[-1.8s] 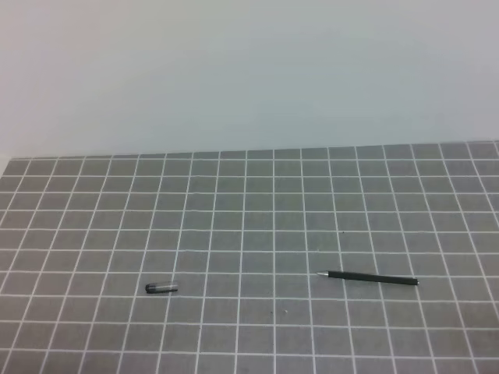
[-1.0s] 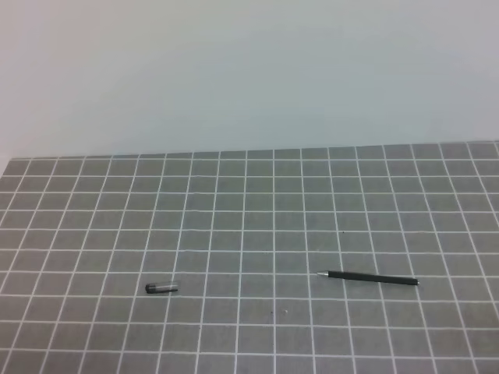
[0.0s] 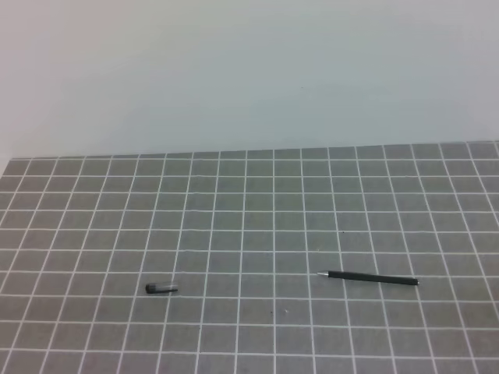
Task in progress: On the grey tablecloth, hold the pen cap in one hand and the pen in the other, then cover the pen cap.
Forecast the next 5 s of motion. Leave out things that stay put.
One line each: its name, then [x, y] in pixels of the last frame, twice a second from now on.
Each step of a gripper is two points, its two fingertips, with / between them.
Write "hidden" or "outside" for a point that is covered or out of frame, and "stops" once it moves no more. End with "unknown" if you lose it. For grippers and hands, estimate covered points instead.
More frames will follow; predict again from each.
black pen: [368, 278] [368, 278] [368, 278] [368, 278] [368, 278] [368, 278] [368, 278] [368, 278] [368, 278] [368, 277] [354, 237]
right gripper: outside outside outside outside outside outside [411, 307]/[413, 281] [408, 296]/[410, 272] [409, 296]/[411, 272] [409, 289]/[410, 276] [397, 254]/[399, 242]

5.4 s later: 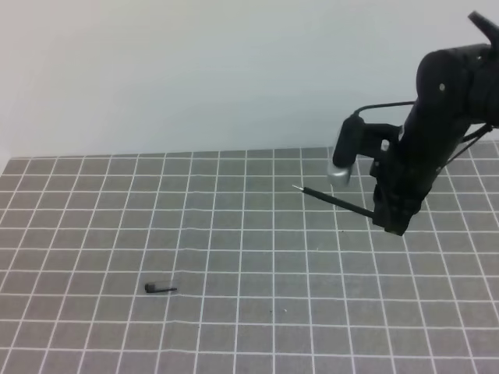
black pen: [343, 204] [297, 241] [308, 247] [327, 257] [343, 263] [341, 259] [339, 256] [340, 255] [319, 268] [297, 323] [271, 368]
clear and black pen cap: [161, 288] [161, 288] [161, 288] [161, 288] [161, 286] [160, 283] [160, 280] [152, 211] [120, 203] [135, 261] [154, 318]
left gripper: outside [39, 312]/[50, 295] [94, 260]/[107, 248] [127, 266]/[138, 255] [142, 285]/[148, 275] [145, 286]/[149, 276] [147, 287]/[150, 277] [138, 219]/[141, 209] [105, 208]/[105, 198] [121, 264]/[122, 252] [143, 318]/[145, 304]
right gripper: [388, 226]/[390, 216] [349, 257]/[350, 245] [354, 263]/[355, 252] [367, 274]/[368, 261] [379, 280]/[381, 267] [377, 277]/[379, 263] [374, 273]/[377, 259] [377, 275]/[379, 263] [357, 298]/[361, 287] [344, 341]/[348, 335] [327, 372]/[331, 372]

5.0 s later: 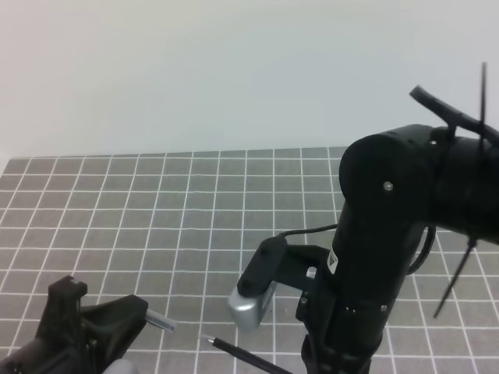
black pen: [271, 368] [259, 369] [256, 366] hidden [276, 372] [279, 372] [282, 372] [281, 372] [279, 372] [276, 372] [273, 372]
clear and black pen cap: [154, 318] [172, 326] [177, 330] [173, 331] [171, 338] [180, 345] [184, 352] [183, 354] [176, 351] [170, 353] [179, 362]
left gripper: [143, 318]/[145, 304] [160, 325]/[163, 310] [162, 334]/[163, 319] [157, 334]/[158, 320] [155, 339]/[156, 326] [163, 346]/[165, 332] [167, 353]/[169, 339] [166, 355]/[167, 342] [159, 354]/[160, 340] [153, 355]/[154, 341] [162, 363]/[163, 350]
right gripper: [327, 372]/[331, 372] [325, 372]/[329, 372] [322, 372]/[325, 372] [350, 372]/[354, 372] [353, 372]/[357, 372] [349, 372]/[352, 372] [351, 372]/[354, 372] [349, 372]/[353, 372] [348, 372]/[352, 372] [346, 372]/[350, 372] [343, 372]/[347, 372]

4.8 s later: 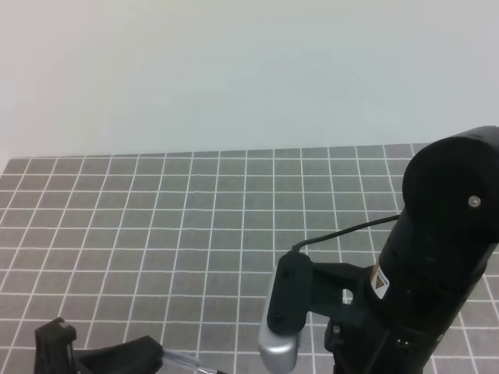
black pen: [273, 372] hidden [271, 372] [271, 372] hidden hidden hidden hidden hidden [320, 277] [326, 279]
clear and black pen cap: [176, 358] [182, 368] [186, 372] [185, 372] [184, 372] hidden hidden hidden [207, 372] [277, 268] [305, 244]
left gripper: [159, 359]/[160, 346] [166, 368]/[167, 355] [170, 372]/[170, 360] [169, 372]/[170, 361] [170, 372]/[171, 366] [175, 372]/[175, 371] [179, 372]/[179, 372] [181, 372]/[181, 372] [193, 372]/[192, 363] [179, 329]/[173, 316] [164, 301]/[157, 289]
right gripper: [345, 372]/[349, 372] [342, 372]/[346, 372] [340, 372]/[344, 372] [334, 372]/[338, 372] [324, 372]/[328, 372] [323, 372]/[326, 372] [324, 372]/[328, 372] [324, 372]/[328, 372] [326, 372]/[329, 372] [335, 332]/[342, 325] [339, 319]/[348, 312]

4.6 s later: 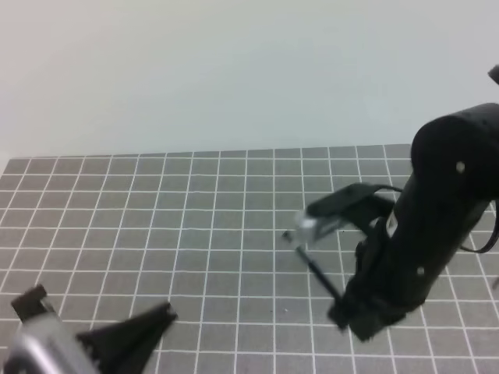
black pen: [320, 277] [328, 279] [335, 282] [341, 284] stops
clear and black pen cap: [294, 242] [308, 245] [321, 247] [332, 249] stops
left gripper: [175, 318]/[168, 305] [162, 297]/[154, 285] [148, 276]/[141, 265] [138, 259]/[130, 249] [138, 259]/[130, 249] [143, 258]/[135, 249] [164, 252]/[155, 244] outside outside outside outside
right gripper: [337, 321]/[345, 312] [339, 319]/[348, 312] [341, 316]/[352, 312] [341, 307]/[356, 304] [345, 266]/[374, 265] [391, 222]/[417, 233] outside outside outside outside outside

